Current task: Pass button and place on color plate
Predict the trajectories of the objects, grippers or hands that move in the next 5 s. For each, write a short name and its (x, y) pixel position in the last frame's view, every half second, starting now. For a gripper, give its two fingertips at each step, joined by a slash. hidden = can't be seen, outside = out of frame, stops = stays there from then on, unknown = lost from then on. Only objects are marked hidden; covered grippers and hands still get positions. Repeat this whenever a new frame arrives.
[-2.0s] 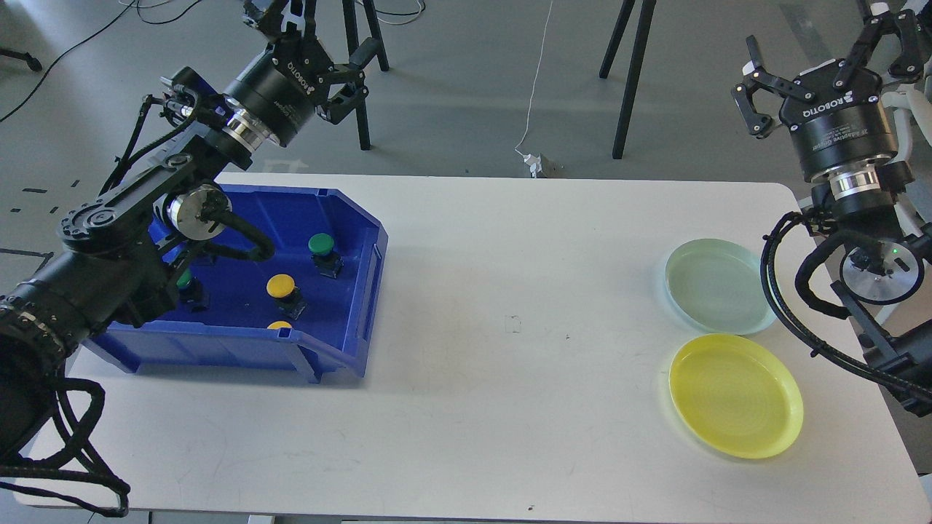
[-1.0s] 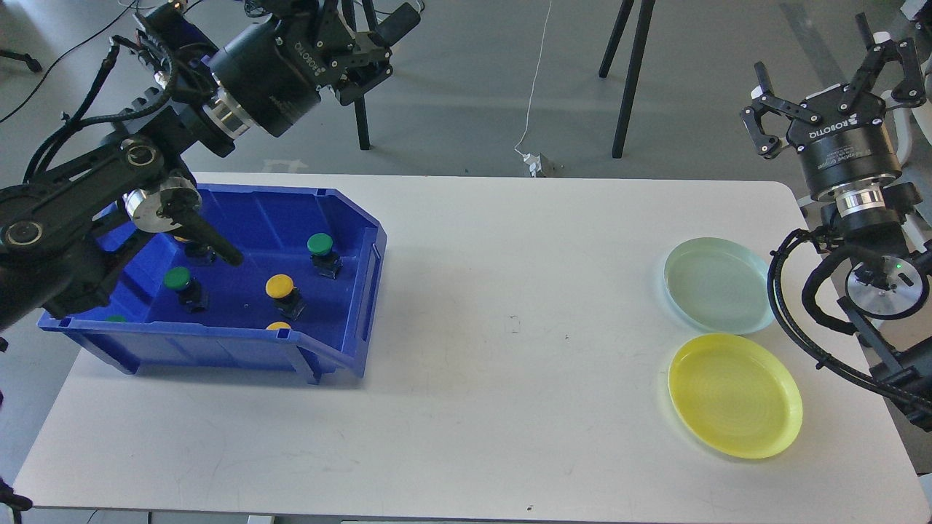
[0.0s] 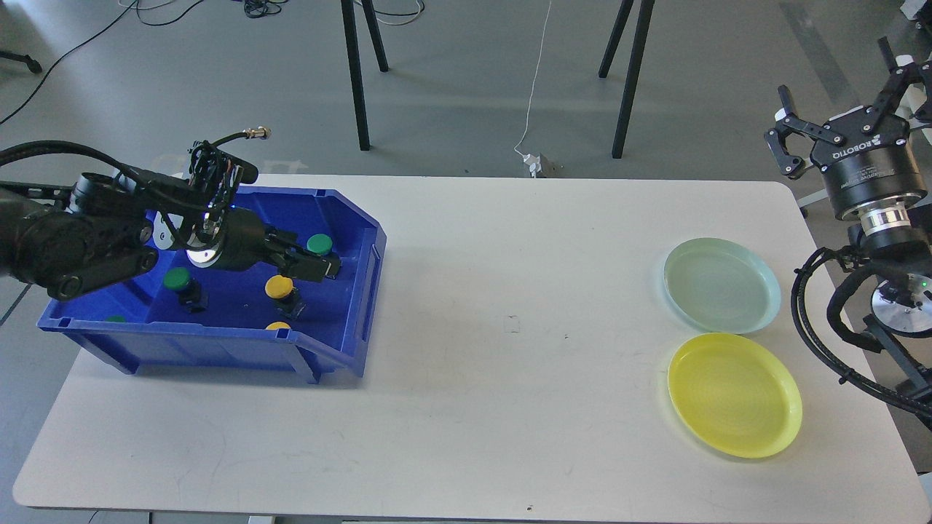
yellow push button: (285, 295) (285, 295) (285, 295) (284, 293) (284, 282) (329, 242) (483, 185) (546, 163) (548, 164) (549, 165) (581, 197)
robot's left gripper: (331, 263)/(290, 240) (302, 282)/(259, 261) (291, 293)/(248, 273) (279, 289)/(258, 280) (274, 276)/(274, 276) (311, 235)/(311, 235) (526, 169)/(526, 169) (533, 162)/(532, 162) (535, 164)/(535, 164) (536, 164)/(536, 165) (536, 142)/(518, 185)
robot's right gripper: (881, 45)/(789, 87) (877, 56)/(787, 98) (876, 62)/(786, 103) (874, 69)/(786, 109) (875, 72)/(787, 112) (901, 74)/(810, 114) (726, 134)/(677, 191) (642, 148)/(599, 205) (586, 138)/(552, 192) (562, 148)/(557, 158) (563, 153)/(563, 154)

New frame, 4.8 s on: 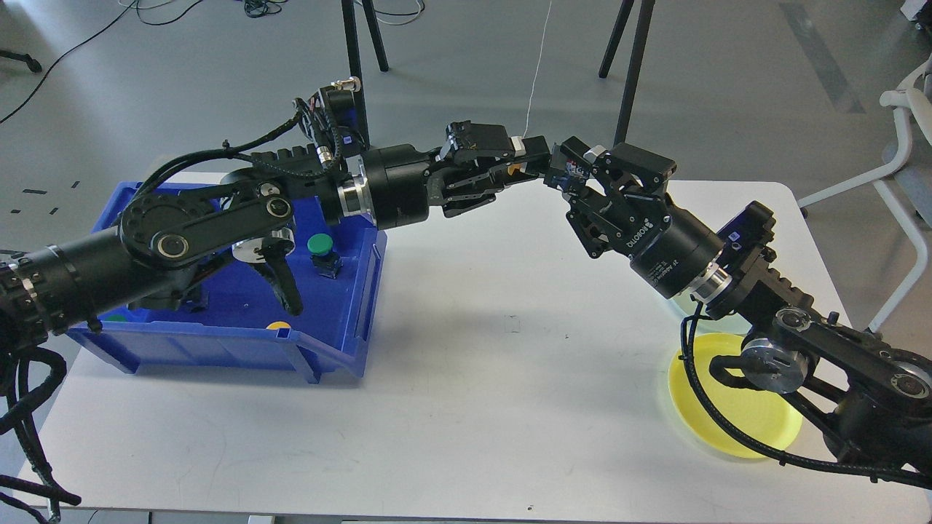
yellow push button: (549, 166) (634, 248) (719, 331) (738, 378) (703, 378) stops
robot's left gripper: (540, 152)/(529, 176) (535, 129)/(517, 178) (524, 122)/(511, 174) (507, 115)/(494, 166) (309, 175)/(270, 178) (177, 255)/(123, 243) (190, 274)/(137, 262) (204, 284)/(155, 273) (215, 277)/(170, 266) (211, 288)/(174, 280) (189, 282)/(187, 281)
robot's right gripper: (563, 152)/(561, 155) (605, 190)/(605, 190) (761, 349)/(759, 356) (787, 357)/(780, 400) (803, 272)/(776, 319) (900, 105)/(816, 157) (902, 101)/(814, 152) (900, 107)/(813, 158) (900, 121)/(814, 170) stops

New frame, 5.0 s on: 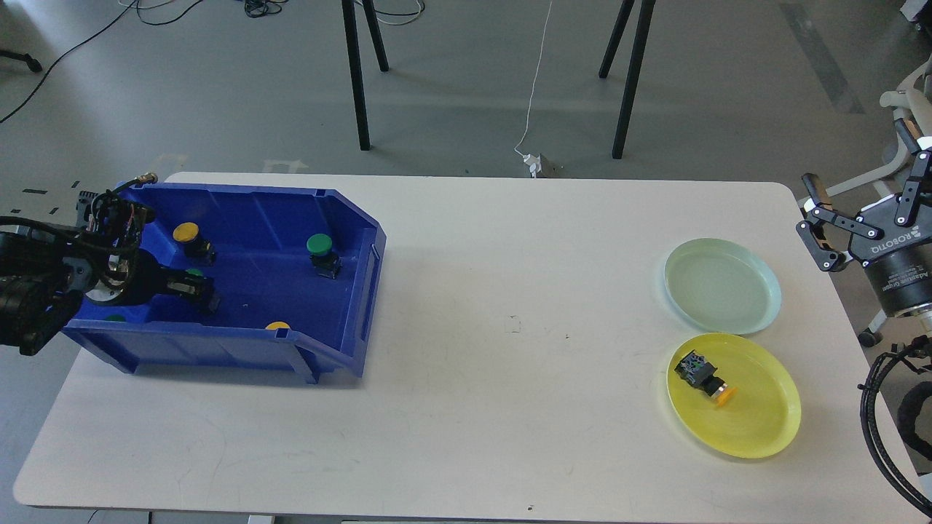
green push button: (200, 288) (356, 192) (495, 157) (536, 170) (538, 170) (549, 173) (575, 177) (600, 181) (763, 234) (747, 272) (700, 297)
robot's left gripper: (189, 282)/(187, 281) (261, 193)/(259, 193) (500, 152)/(499, 154) (515, 162)/(515, 165) (517, 161)/(516, 163) (517, 163)/(516, 165) (518, 152)/(510, 176) (517, 145)/(505, 183) (517, 144)/(505, 184) (524, 146)/(512, 185) (519, 136)/(508, 178)
robot's right gripper: (901, 126)/(815, 174) (894, 135)/(811, 183) (781, 145)/(716, 198) (637, 140)/(594, 199) (570, 137)/(541, 191) (553, 142)/(540, 169) (540, 165)/(538, 169) (568, 183)/(568, 183) (802, 237)/(801, 241) (757, 255)/(754, 283) (779, 198)/(762, 242)

